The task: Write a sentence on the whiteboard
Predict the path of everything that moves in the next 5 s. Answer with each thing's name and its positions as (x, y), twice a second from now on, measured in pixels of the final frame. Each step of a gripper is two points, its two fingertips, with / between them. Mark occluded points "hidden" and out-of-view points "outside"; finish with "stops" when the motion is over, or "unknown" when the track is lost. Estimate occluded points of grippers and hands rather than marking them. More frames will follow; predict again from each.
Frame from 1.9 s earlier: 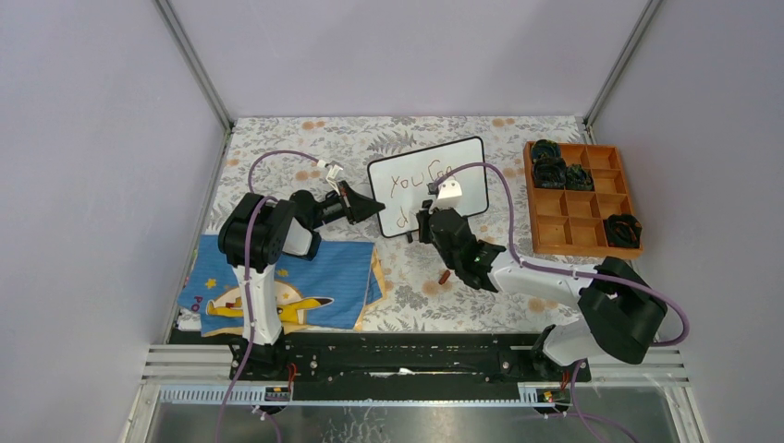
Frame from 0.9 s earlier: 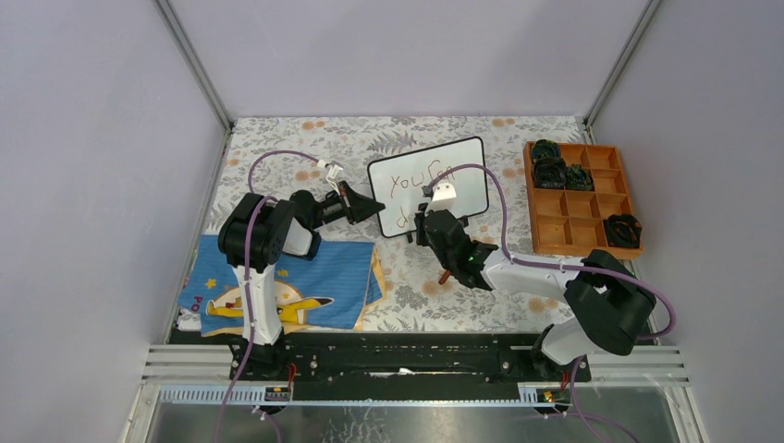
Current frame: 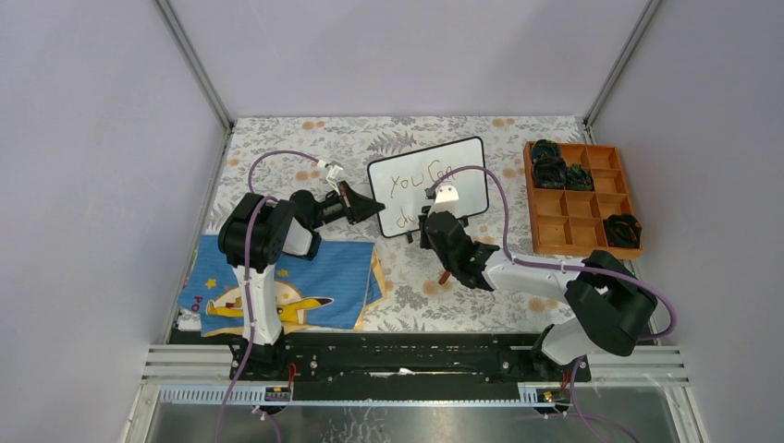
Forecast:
marker pen: (423, 221) (424, 219) (421, 218) (419, 217) (434, 211) (453, 209) (458, 207) (446, 208) (447, 213) (446, 214) (441, 215)
robot's right gripper: (423, 222)/(425, 222) (425, 219)/(427, 218) (423, 214)/(425, 214) (417, 217)/(420, 216) (432, 207)/(434, 207) (473, 205)/(475, 205) (460, 203)/(462, 203) (444, 200)/(446, 200) (446, 210)/(448, 210) (447, 210)/(449, 210) (439, 215)/(441, 215)

